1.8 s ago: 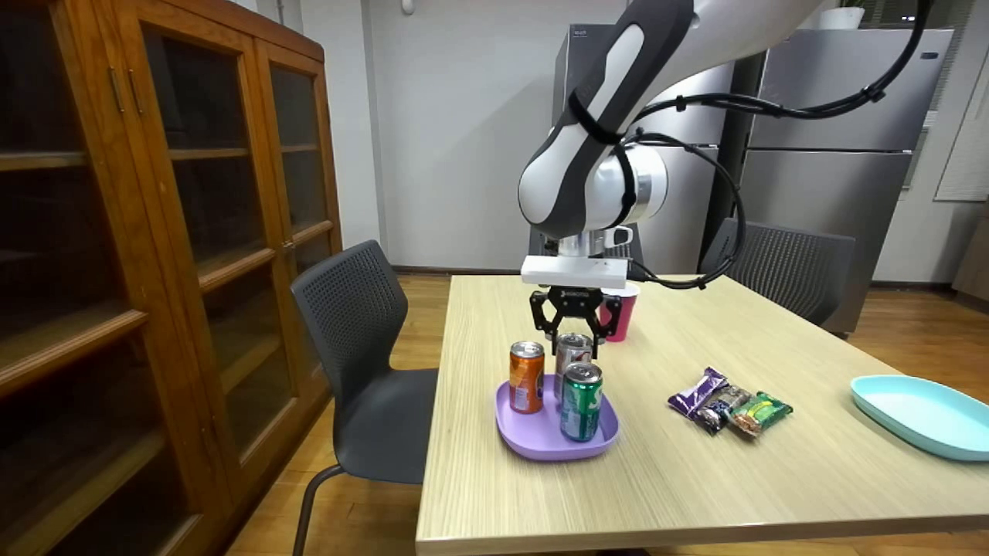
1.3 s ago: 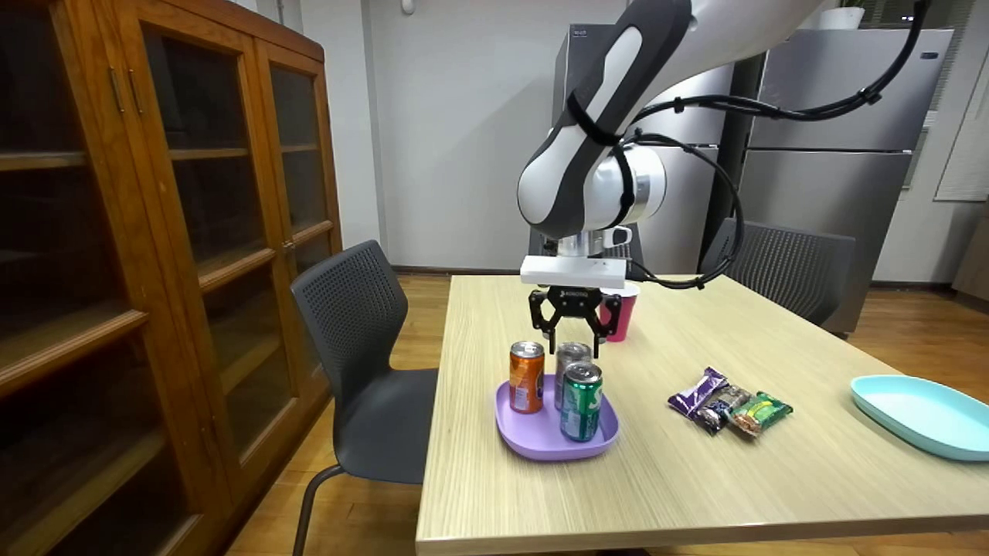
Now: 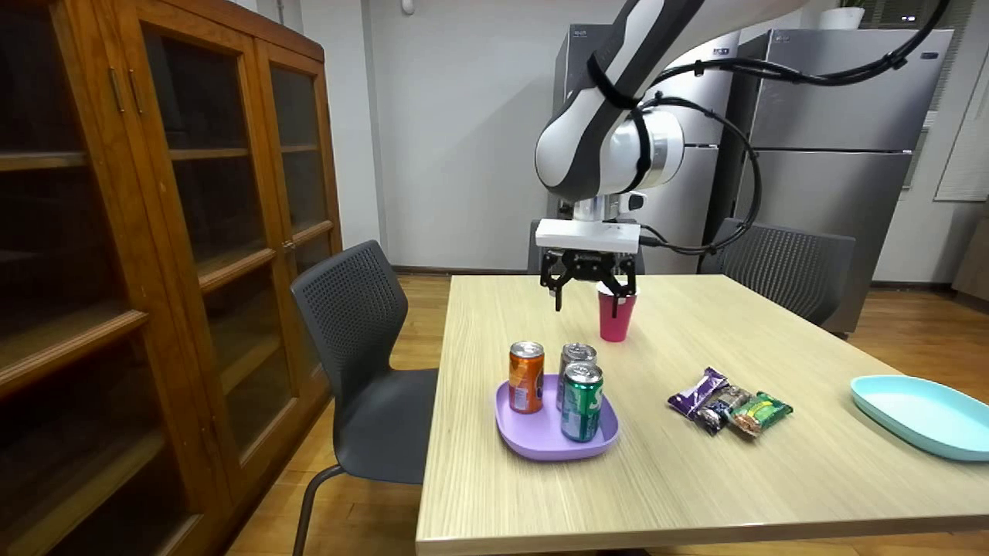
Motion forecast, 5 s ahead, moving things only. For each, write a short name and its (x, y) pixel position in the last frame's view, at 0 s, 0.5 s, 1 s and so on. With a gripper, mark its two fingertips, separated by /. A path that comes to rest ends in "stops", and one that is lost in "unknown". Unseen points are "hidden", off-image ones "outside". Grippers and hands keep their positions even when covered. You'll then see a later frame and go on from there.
gripper: (612, 314)/(560, 310) (648, 308)/(595, 303) (692, 318)/(637, 313) (724, 331)/(667, 323) (733, 342)/(675, 334) (733, 342)/(676, 334) (738, 349)/(680, 342) (738, 364)/(681, 356) (733, 376)/(678, 367) (731, 384)/(677, 375) (725, 389)/(672, 380)

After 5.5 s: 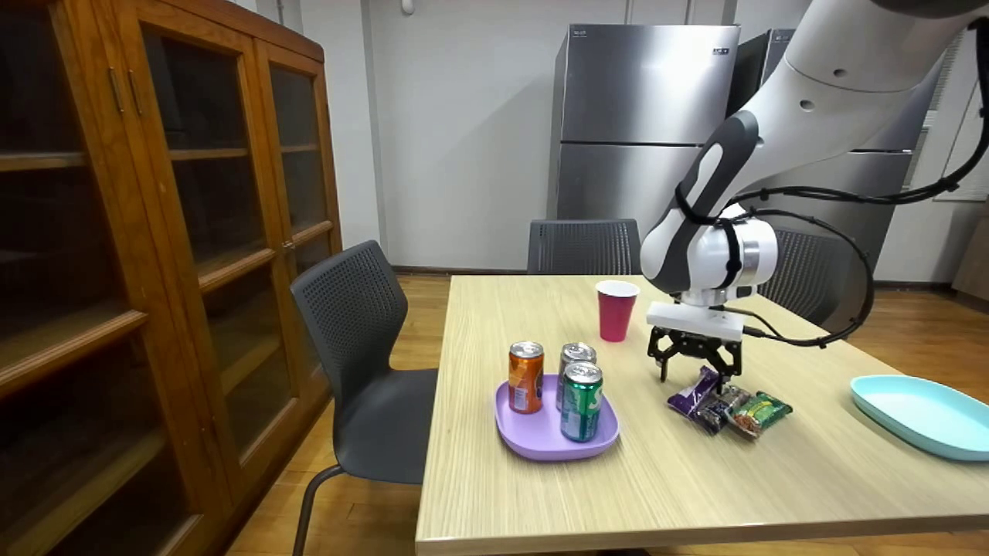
purple snack bar: (695, 391) (688, 389) (682, 386) (693, 372) (716, 355) (747, 351) (785, 355) (831, 363) (879, 373) (896, 377) (905, 382)
gripper: (718, 391)/(666, 380) (705, 389)/(666, 380) (691, 383)/(674, 378) (705, 368)/(692, 364) (733, 350)/(722, 346) (768, 349)/(758, 344) (814, 355)/(803, 349) (859, 368)/(849, 361) (922, 381)/(911, 374) (954, 391)/(943, 383) (941, 391)/(931, 383)

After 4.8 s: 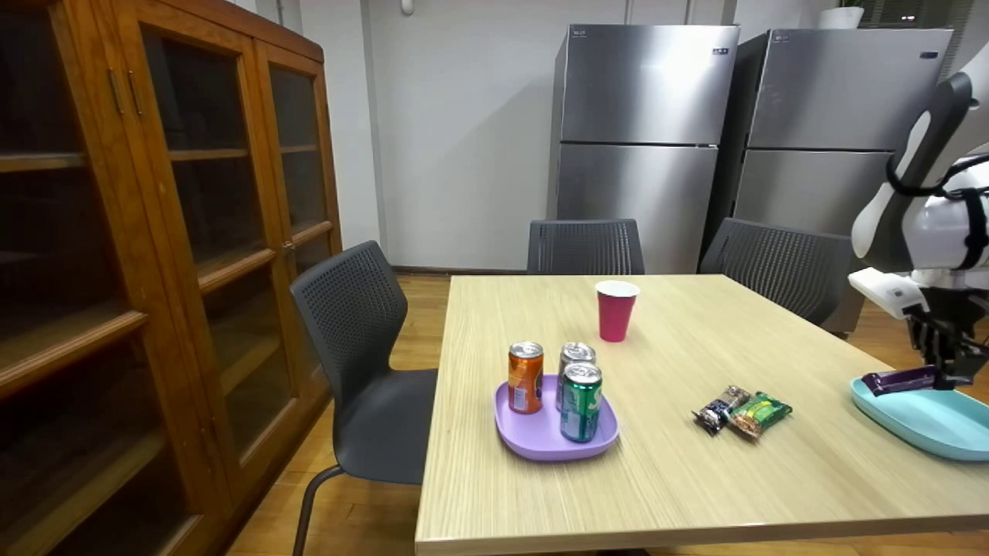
purple snack bar: (907, 380) (903, 386) (904, 391) (913, 399) stops
gripper: (946, 389)/(935, 381) (938, 396)/(928, 389) (938, 401)/(928, 394) (936, 399)/(911, 381) (895, 376)/(860, 351) (843, 369)/(803, 346) (811, 378)/(763, 359) (802, 392)/(747, 375) (818, 408)/(755, 392) (828, 420)/(762, 403) (810, 417)/(748, 397)

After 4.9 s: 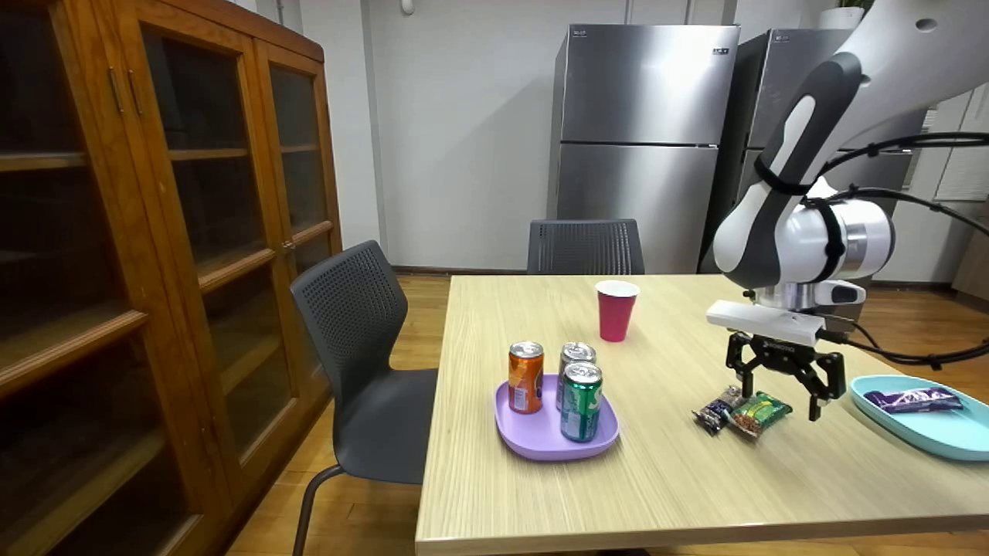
green granola bar: (759, 414) (759, 414) (763, 416) (768, 419) (772, 420) (771, 416) (768, 394) (787, 373) (830, 367) (875, 372) (922, 376)
gripper: (813, 417)/(750, 397) (808, 424)/(746, 403) (808, 430)/(747, 408) (800, 432)/(751, 413) (785, 428)/(762, 418) (785, 425)/(762, 416) (776, 401)/(755, 391) (797, 379)/(776, 369) (844, 373)/(822, 363) (888, 379)/(865, 368) (941, 384)/(917, 371)

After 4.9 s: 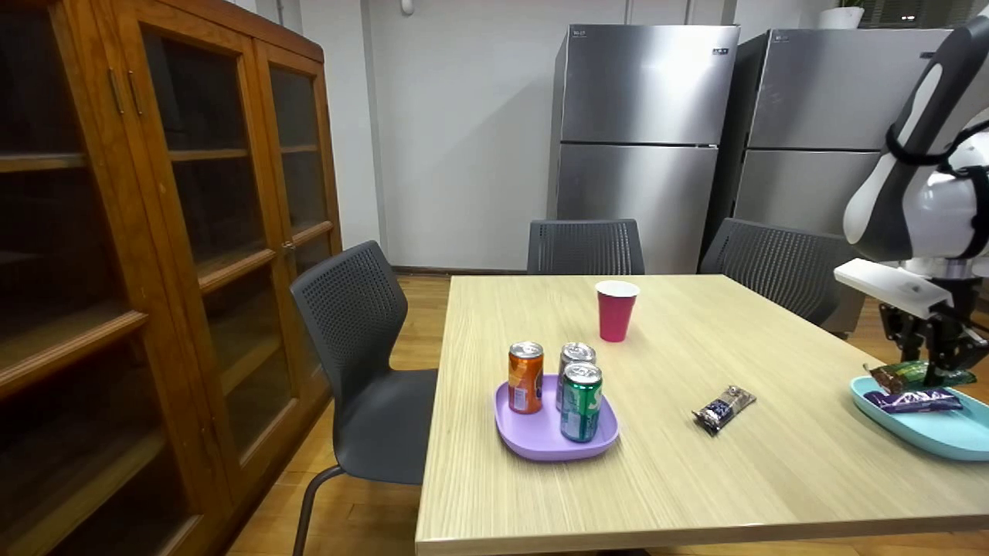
green granola bar: (918, 375) (945, 378) (942, 385) (937, 392) (934, 400) (935, 410) stops
gripper: (934, 384)/(910, 371) (966, 386)/(942, 373) (958, 396)/(936, 383) (953, 403)/(932, 390) (949, 407)/(928, 394) (953, 410)/(918, 390) (947, 402)/(894, 373) (888, 389)/(836, 363) (831, 384)/(777, 363) (786, 389)/(732, 370) (755, 395)/(701, 376)

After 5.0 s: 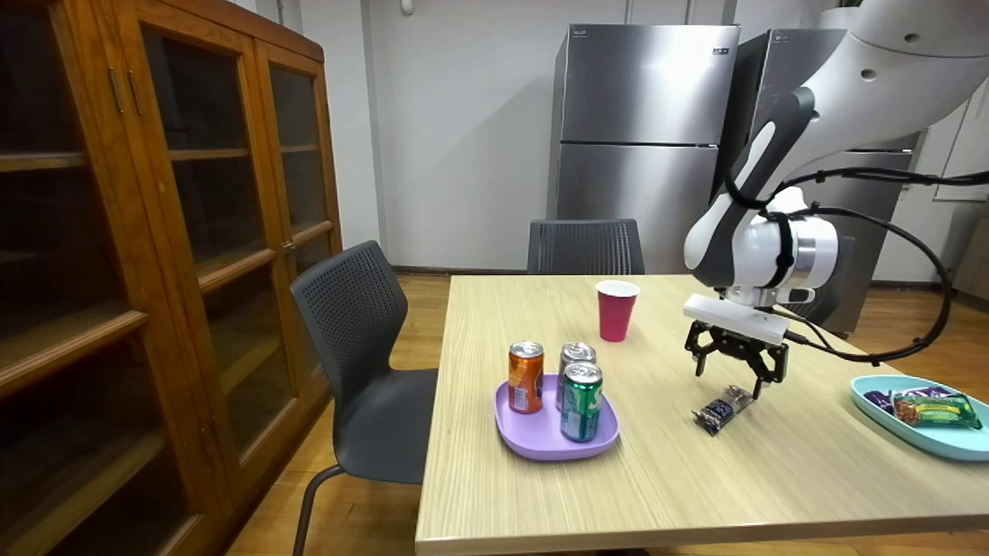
dark blue and silver snack bar: (722, 408) (721, 408) (719, 408) (718, 406) (719, 399) (750, 369) (802, 366) (854, 362) (894, 362) (904, 370) (914, 378)
gripper: (755, 395)/(701, 376) (752, 403)/(698, 384) (752, 405)/(698, 387) (735, 405)/(711, 397) (733, 395)/(714, 388) (765, 366)/(746, 359) (833, 352)/(812, 345) (894, 355)/(871, 347) (928, 361)/(904, 352) (944, 370)/(921, 360) (953, 380)/(930, 369)

